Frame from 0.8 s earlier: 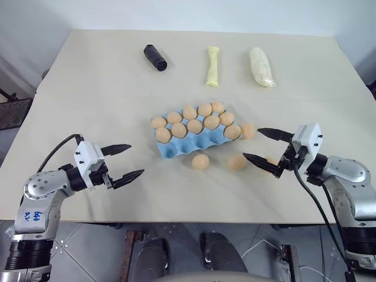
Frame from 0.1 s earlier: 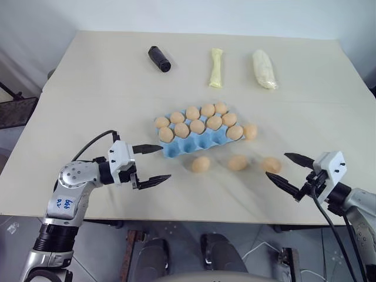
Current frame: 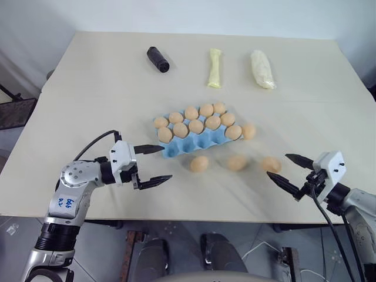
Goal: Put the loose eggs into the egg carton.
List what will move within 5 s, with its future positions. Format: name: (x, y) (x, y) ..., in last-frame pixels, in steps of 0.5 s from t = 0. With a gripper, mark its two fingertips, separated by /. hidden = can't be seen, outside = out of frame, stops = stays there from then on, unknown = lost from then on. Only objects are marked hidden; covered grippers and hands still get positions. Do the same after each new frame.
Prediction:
brown egg: (271, 166) (274, 162) (243, 127) (220, 136) (219, 136) (219, 135) (220, 136) (220, 136) (224, 136) (223, 136) (220, 135)
brown egg: (237, 163) (237, 163) (235, 162) (238, 163) (238, 163) (237, 162) (230, 155) (214, 141) (209, 138) (207, 139) (204, 138)
left gripper: (165, 148)/(173, 176) (162, 151)/(170, 179) (144, 147)/(157, 170) (140, 149)/(155, 172) (149, 149)/(161, 173) (157, 149)/(167, 174) (151, 151)/(163, 175) (143, 151)/(157, 174) (145, 148)/(159, 171) (158, 145)/(170, 171) (160, 145)/(172, 170)
right gripper: (285, 155)/(267, 172) (277, 154)/(261, 163) (246, 119)/(230, 130) (221, 119)/(207, 139) (233, 131)/(220, 152) (245, 143)/(233, 165) (231, 140)/(221, 160) (212, 130)/(204, 147) (227, 125)/(215, 145) (268, 138)/(250, 155) (273, 134)/(256, 149)

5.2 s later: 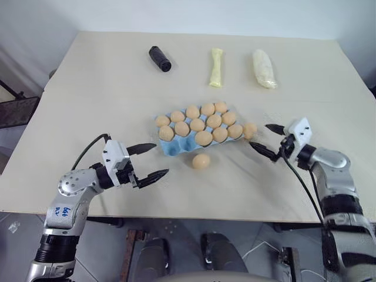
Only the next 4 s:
brown egg: (250, 131) (248, 133) (251, 127) (203, 130) (189, 142) stops
left gripper: (157, 145)/(169, 169) (149, 146)/(164, 170) (143, 142)/(159, 165) (134, 147)/(150, 167) (135, 148)/(151, 168) (145, 145)/(160, 169) (140, 148)/(155, 171) (135, 151)/(151, 174) (131, 155)/(147, 176)
right gripper: (265, 125)/(249, 142) (244, 125)/(233, 139) (241, 119)/(234, 131) (193, 120)/(187, 136) (190, 126)/(181, 150) (233, 138)/(222, 162) (219, 145)/(211, 166) (205, 152)/(200, 169) (194, 155)/(192, 169)

